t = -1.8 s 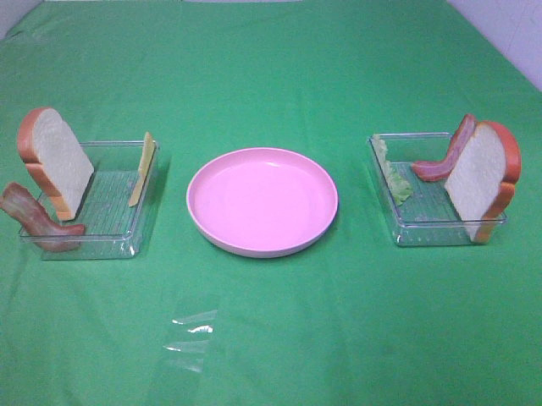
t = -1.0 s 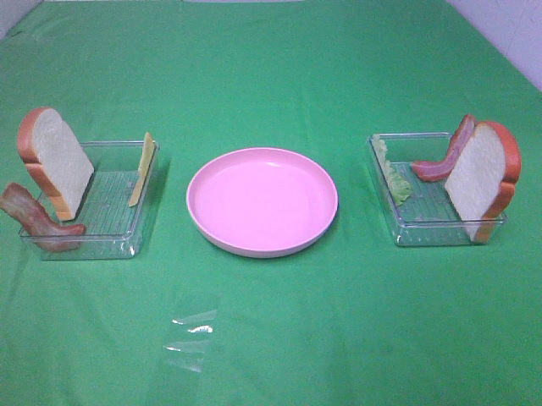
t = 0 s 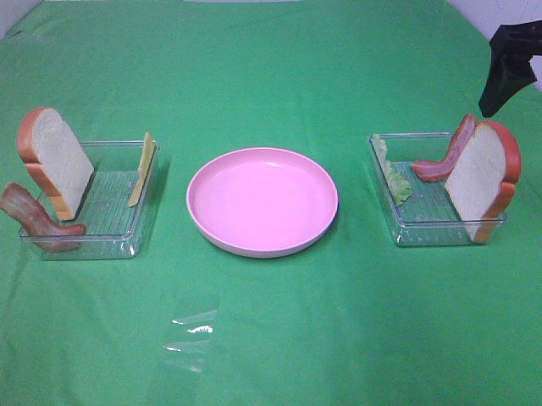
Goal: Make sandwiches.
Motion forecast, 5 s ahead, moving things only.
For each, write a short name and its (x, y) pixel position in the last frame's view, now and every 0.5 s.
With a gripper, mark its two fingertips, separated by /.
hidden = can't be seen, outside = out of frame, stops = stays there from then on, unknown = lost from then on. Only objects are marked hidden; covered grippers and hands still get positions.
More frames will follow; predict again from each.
white bread slice: (483, 180) (483, 180) (483, 180) (485, 181) (489, 176) (473, 116) (379, 101) (259, 147) (251, 171) (252, 186) (260, 194)
right gripper: (485, 115)/(540, 123) (480, 137)/(534, 145) (474, 159)/(527, 168) (485, 164)/(525, 164) (496, 161)/(526, 157) (485, 101)/(512, 102) (393, 86)/(419, 90) (270, 133)/(293, 139) (260, 157)/(282, 163) (276, 154)/(307, 158) (309, 132)/(354, 134)

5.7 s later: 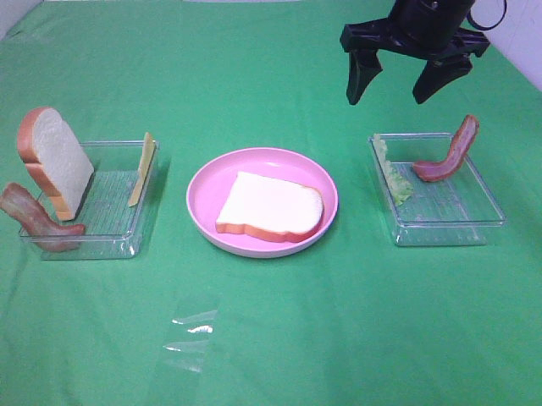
green lettuce leaf: (392, 172) (392, 172) (392, 172) (392, 172) (392, 172) (391, 167) (375, 136) (323, 107) (249, 145) (221, 164) (232, 174)
right gripper: (352, 103)/(418, 101) (356, 131)/(416, 131) (359, 159)/(413, 160) (364, 157)/(402, 159) (369, 156)/(391, 157) (380, 151)/(386, 150) (377, 118)/(383, 117) (330, 86)/(337, 88) (252, 123)/(258, 126) (221, 144)/(226, 147) (231, 148)/(246, 150)

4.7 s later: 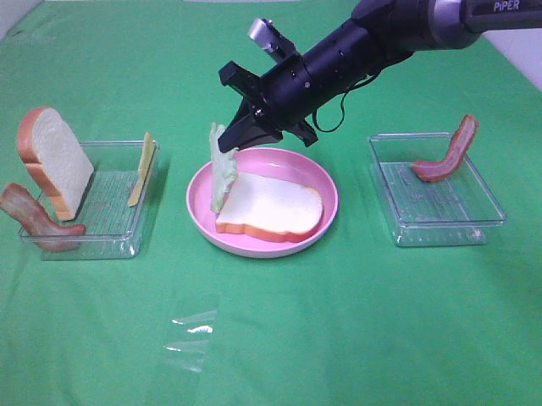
green lettuce leaf: (223, 167) (240, 180) (257, 192) (274, 203) stops
bacon strip: (449, 155) (449, 155) (449, 155) (449, 155) (449, 155) (449, 155) (449, 155) (449, 155) (451, 150) (458, 131) (465, 112)
right gripper: (221, 148)/(226, 151) (240, 147)/(264, 149) (259, 147)/(302, 146) (283, 141)/(346, 138) (389, 75)/(457, 82) (459, 95)/(527, 110) (441, 116)/(501, 133) (444, 137)/(487, 149) (456, 137)/(478, 143) (465, 117)/(481, 122) (474, 97)/(484, 101)

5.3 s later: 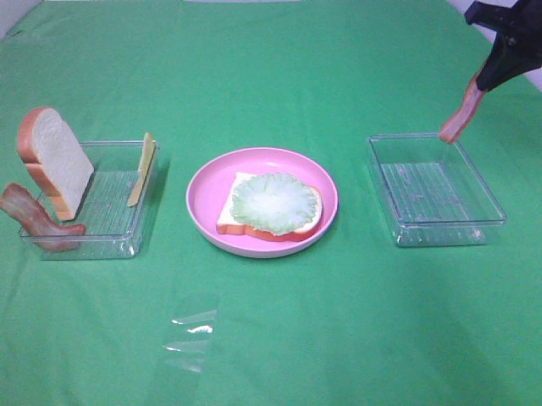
bacon strip: (468, 101) (429, 53) (289, 87) (213, 162) (243, 188) (253, 197) (261, 204) stops
right gripper: (479, 86)/(485, 90) (447, 30)/(453, 36) (300, 69)/(305, 76) (222, 148)/(227, 153) (252, 179)/(257, 184) (262, 172)/(292, 172) (268, 159)/(329, 155) (401, 122)/(470, 124) (476, 150)/(537, 157) (506, 215)/(540, 222) outside

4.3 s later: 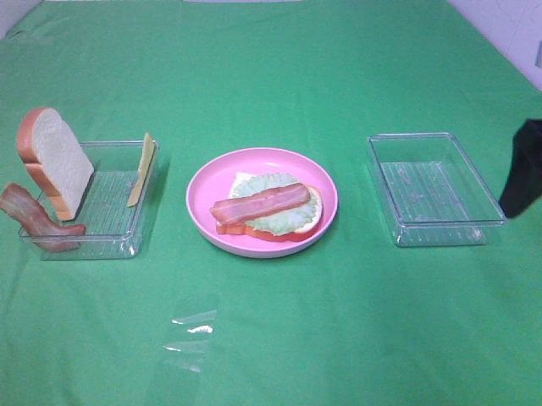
left gripper: outside outside outside outside outside outside outside outside outside (28, 202)/(0, 210) (51, 211)/(0, 222)

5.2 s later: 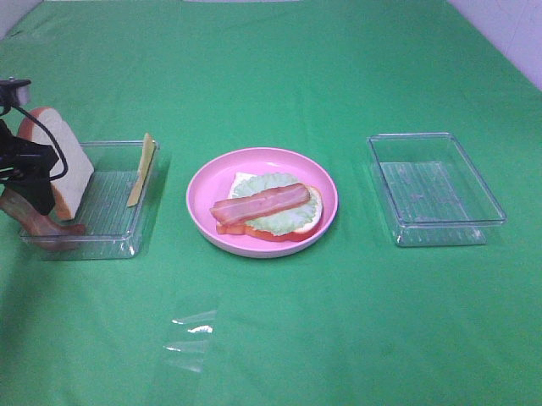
bacon strip: (39, 221) (39, 221) (39, 221) (39, 222) (52, 183) (69, 135) (100, 92) (226, 92) (296, 125) (291, 167) (276, 184)
left gripper: (48, 211)/(0, 222) (39, 213)/(4, 219) (34, 213)/(9, 217) (26, 214)/(18, 217) (37, 174)/(31, 177) (52, 123)/(46, 129) (83, 80)/(77, 87) (219, 82)/(213, 89) (295, 117)/(289, 123) (287, 156)/(281, 163) (268, 172)/(261, 178)

